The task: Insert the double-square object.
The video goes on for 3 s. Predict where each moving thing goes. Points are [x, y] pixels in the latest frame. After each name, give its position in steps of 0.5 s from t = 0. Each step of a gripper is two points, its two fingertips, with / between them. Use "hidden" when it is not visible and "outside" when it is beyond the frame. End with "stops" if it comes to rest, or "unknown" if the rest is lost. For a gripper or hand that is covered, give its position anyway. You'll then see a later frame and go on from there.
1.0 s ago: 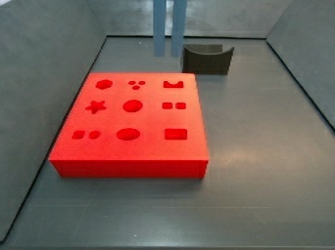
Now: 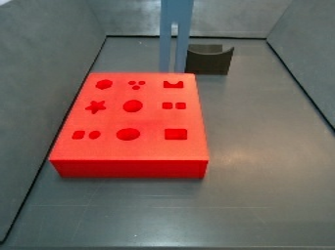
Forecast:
blue double-square peg: [176, 4] [184, 24] [196, 38] [190, 48] [185, 56] [183, 59] [180, 67]
robot gripper: outside [167, 9]/[205, 10] [180, 24]/[217, 26] [174, 32]/[210, 35] [170, 41]/[205, 44] [169, 44]/[203, 47] [166, 53]/[199, 56]

